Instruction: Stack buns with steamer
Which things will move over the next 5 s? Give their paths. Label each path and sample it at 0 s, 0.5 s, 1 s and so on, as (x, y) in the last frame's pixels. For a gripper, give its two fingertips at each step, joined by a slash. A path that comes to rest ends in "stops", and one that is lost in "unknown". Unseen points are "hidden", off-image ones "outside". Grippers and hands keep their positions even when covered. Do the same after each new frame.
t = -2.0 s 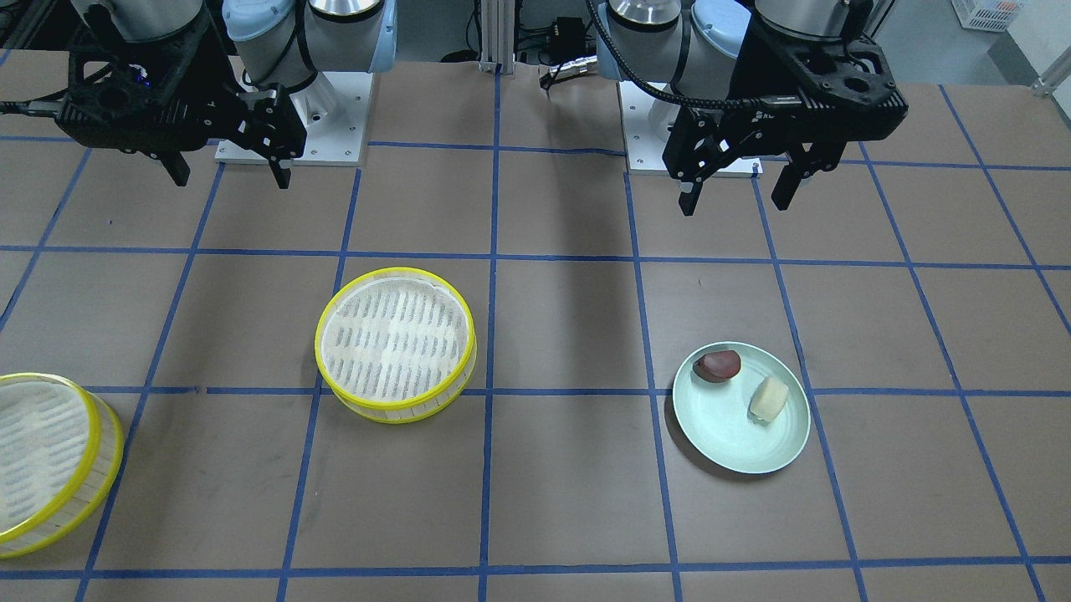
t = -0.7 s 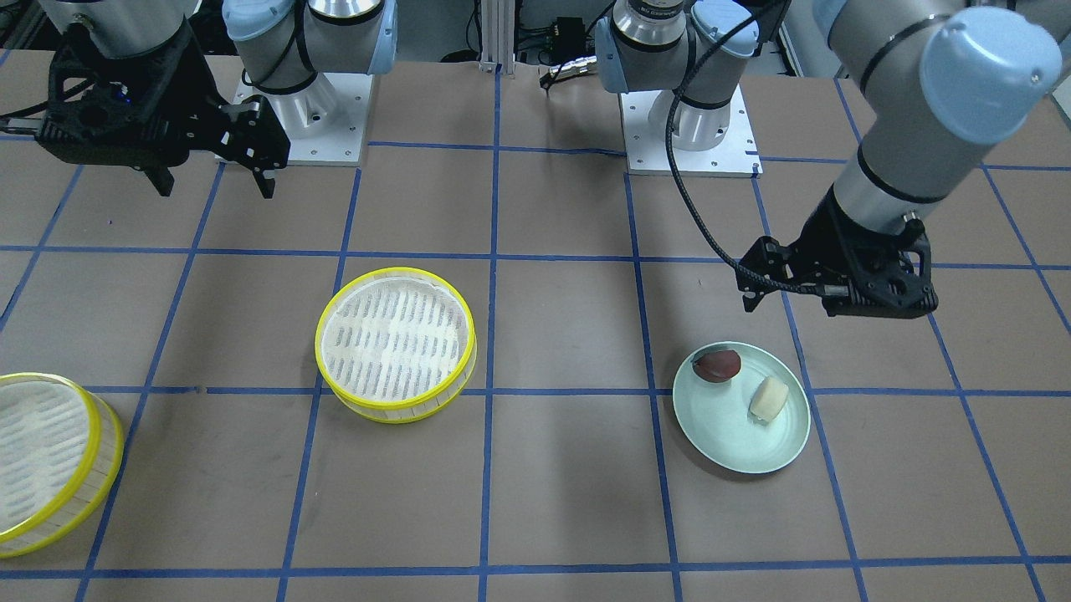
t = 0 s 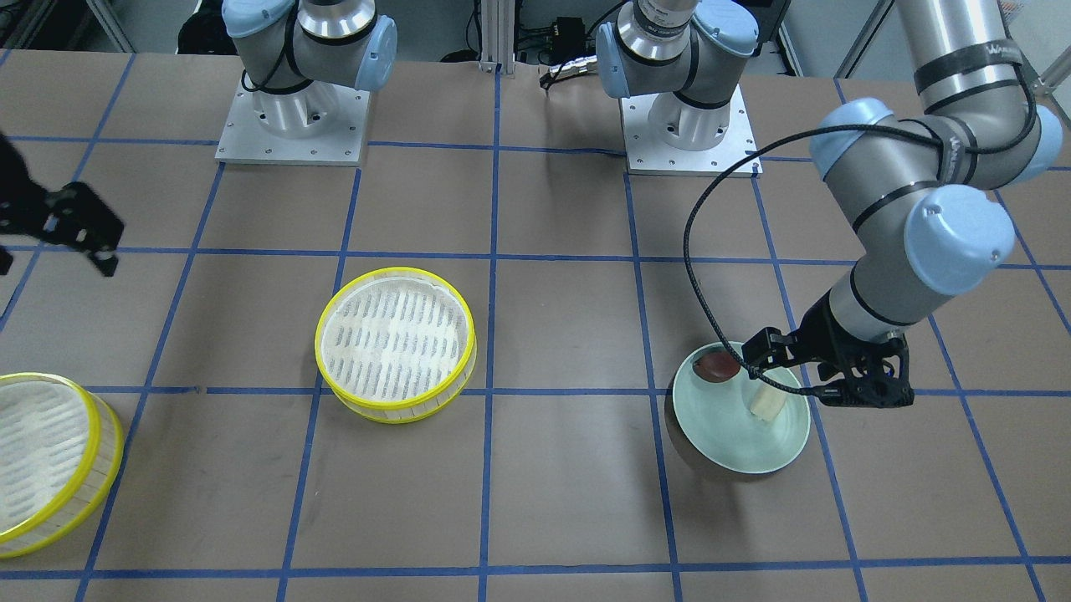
yellow-rimmed steamer tier: (32, 463) (32, 463) (32, 463) (32, 463) (33, 454) (35, 431) (23, 379) (3, 298) (8, 251) (15, 241) (25, 234)
white bun: (768, 400) (768, 400) (768, 400) (768, 400) (770, 401) (776, 404) (738, 392) (631, 363) (527, 344) hidden hidden
robot's left gripper: (807, 385)/(746, 384) (794, 399)/(736, 397) (792, 412)/(738, 409) (781, 412)/(746, 410) (774, 399)/(743, 398) (769, 402)/(763, 402) (749, 394)/(743, 394) (623, 357)/(617, 358) (479, 333)/(473, 334) (419, 329)/(412, 330) (429, 326)/(387, 329)
robot's right gripper: (45, 318)/outside outside outside outside outside outside outside outside outside outside outside

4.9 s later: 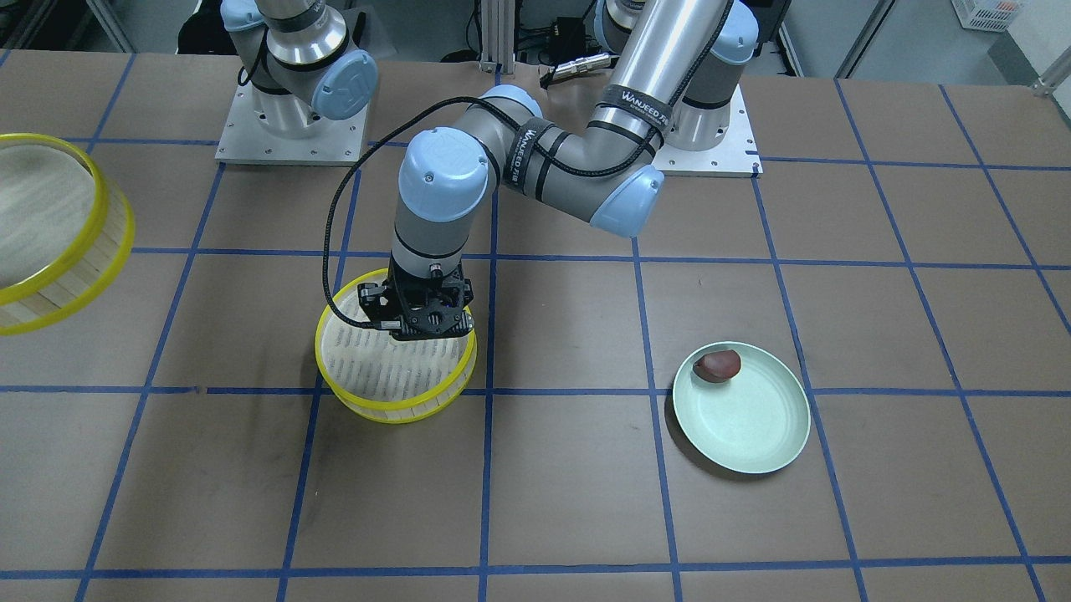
yellow-rimmed steamer tier: (22, 234) (36, 236) (61, 255) (101, 272) (186, 293) (277, 309) (353, 318) (377, 316) (392, 313) (390, 318) (387, 324)
robot's left gripper: (423, 327)/(393, 330) (440, 323)/(376, 327) (440, 323)/(376, 327) (493, 340)/(425, 342) (624, 348)/(554, 358) (723, 362)/(659, 374) (757, 360)/(699, 372) (754, 362)/(704, 372) (750, 365)/(701, 375) (741, 366)/(695, 375) (736, 367)/(694, 375)
robot's right gripper: outside outside outside outside (93, 275)/(86, 274) (224, 293)/(217, 291) (284, 299)/(278, 298) (315, 295)/(308, 295) (318, 300)/(312, 300) (311, 310)/(305, 310) (312, 317)/(306, 316)

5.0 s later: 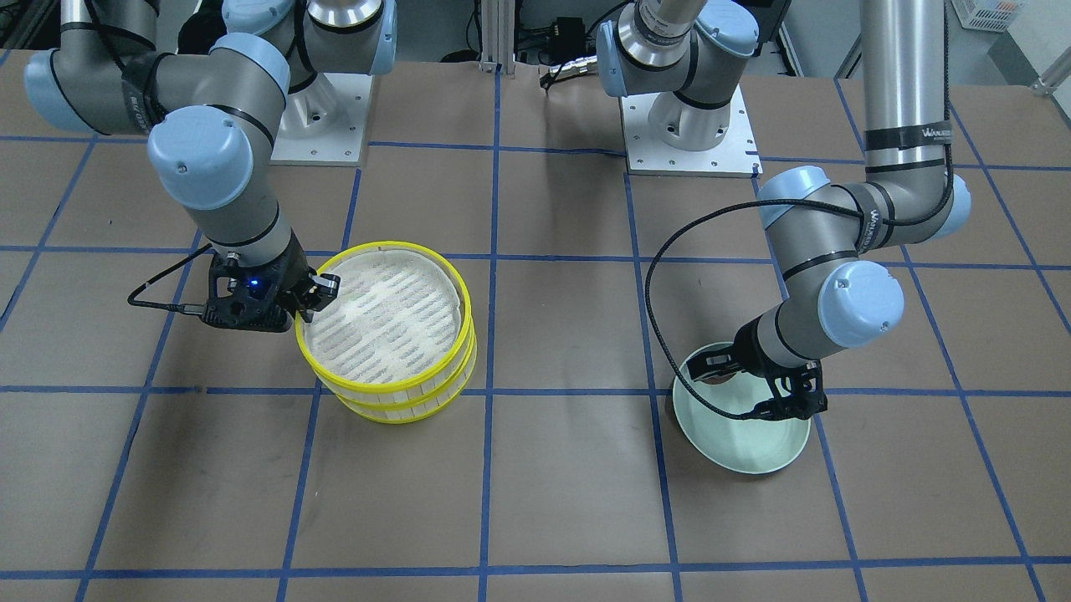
dark brown bun: (718, 365) (723, 371) (729, 377) (716, 376) (626, 350) (525, 326) (449, 325) (386, 336) (363, 364) (381, 364) (399, 363)
robot's left gripper: (736, 367)/(694, 375) (721, 370)/(705, 373) (726, 377)/(719, 378) (728, 379)/(721, 380) (615, 343)/(607, 345) (486, 313)/(478, 315) (425, 304)/(416, 308) (425, 298)/(392, 310) (461, 295)/(398, 311) (617, 306)/(542, 311) (757, 264)/(674, 263)
robot's right gripper: (312, 317)/(306, 316) (313, 317)/(307, 317) (317, 318)/(295, 316) (306, 265)/(229, 261) (272, 178)/(180, 175) (258, 164)/(163, 157) stops

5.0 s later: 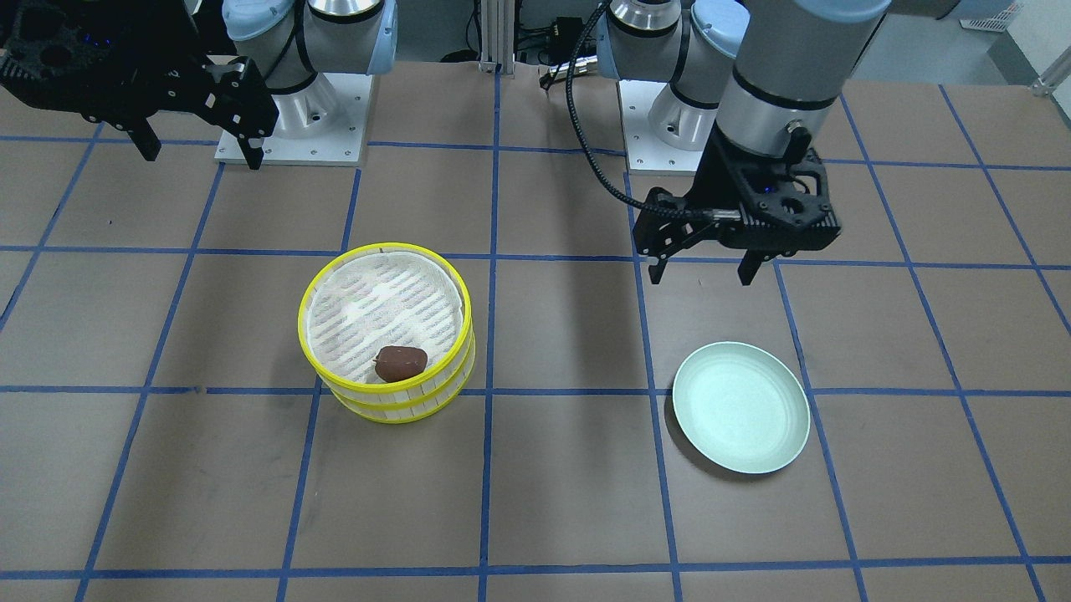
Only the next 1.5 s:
robot's left gripper: (759, 262)/(676, 262) (779, 236)/(694, 237) (770, 233)/(685, 233) (767, 231)/(683, 231)

